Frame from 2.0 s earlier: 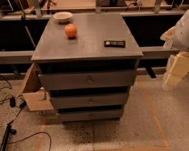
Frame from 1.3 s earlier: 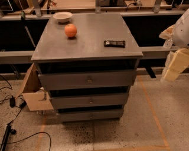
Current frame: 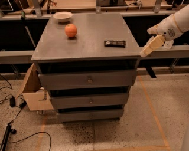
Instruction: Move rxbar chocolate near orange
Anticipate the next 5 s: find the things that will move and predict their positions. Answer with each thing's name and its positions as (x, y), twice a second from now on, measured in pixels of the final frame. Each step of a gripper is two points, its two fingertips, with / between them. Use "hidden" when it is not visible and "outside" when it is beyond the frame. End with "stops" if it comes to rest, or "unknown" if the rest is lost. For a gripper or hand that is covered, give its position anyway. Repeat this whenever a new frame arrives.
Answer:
black chocolate rxbar: (115, 44) (115, 44) (115, 44) (115, 44) (115, 44) (115, 44) (115, 44) (115, 44) (115, 44) (115, 42) (115, 36)
robot gripper with yellow fingers: (142, 55)/(148, 31) (138, 53)/(144, 30) (126, 46)/(133, 28) (120, 46)/(128, 28) (116, 48)/(124, 31) (115, 49)/(123, 32) (113, 50)/(121, 33) (112, 49)/(119, 35) (111, 48)/(118, 36) (111, 44)/(116, 35) (112, 37)/(115, 30)

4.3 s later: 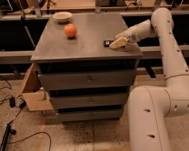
black chocolate rxbar: (115, 44) (115, 38) (115, 32) (115, 27) (113, 26) (109, 22) (105, 21) (100, 24) (97, 29) (94, 31) (91, 33)
robot gripper with yellow fingers: (111, 47)/(116, 37) (111, 40)/(116, 32) (112, 33)/(115, 26) (112, 27)/(114, 21) (110, 26)/(113, 20) (105, 21)/(108, 16) (100, 20)/(104, 16) (96, 24)/(99, 20) (92, 29)/(96, 25) (90, 31)/(94, 27) (87, 33)/(91, 28)

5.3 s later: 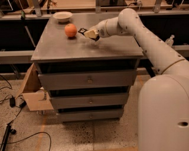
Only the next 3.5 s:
black chocolate rxbar: (89, 35) (87, 36) (86, 37) (86, 38) (84, 42) stops
robot gripper with yellow fingers: (85, 35)/(89, 30) (84, 36)/(88, 31) (82, 37)/(86, 32) (81, 38)/(85, 33) (79, 40)/(86, 32) (81, 41)/(90, 32) (93, 33)/(103, 25) (104, 25)/(114, 18)

